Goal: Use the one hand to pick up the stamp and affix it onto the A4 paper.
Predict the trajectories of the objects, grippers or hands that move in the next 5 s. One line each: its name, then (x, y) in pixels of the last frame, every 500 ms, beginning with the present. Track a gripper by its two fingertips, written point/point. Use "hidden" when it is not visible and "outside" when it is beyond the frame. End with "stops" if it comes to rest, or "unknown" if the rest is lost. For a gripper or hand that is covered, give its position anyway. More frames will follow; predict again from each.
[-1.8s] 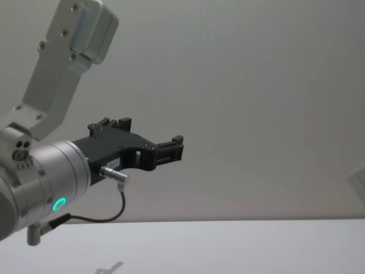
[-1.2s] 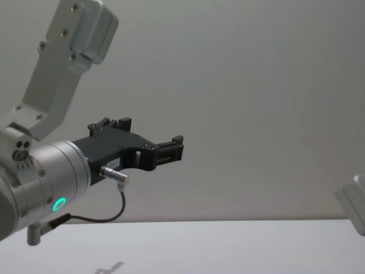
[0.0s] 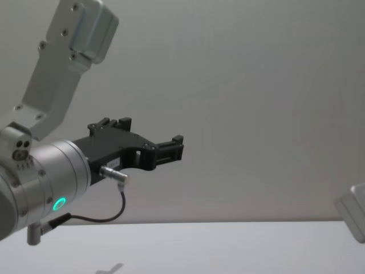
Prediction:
brown rectangular stamp: hidden hidden hidden (258, 263) (263, 238) (309, 233) (353, 251) (364, 273) hidden hidden hidden
right gripper: outside outside outside outside (255, 238)/(275, 233) (301, 233)/(321, 228) (347, 250)/(364, 245) outside outside outside outside

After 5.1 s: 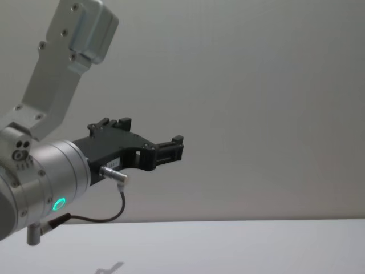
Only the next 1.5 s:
right gripper: outside outside (344, 257)/(364, 248) (326, 187)/(364, 176)

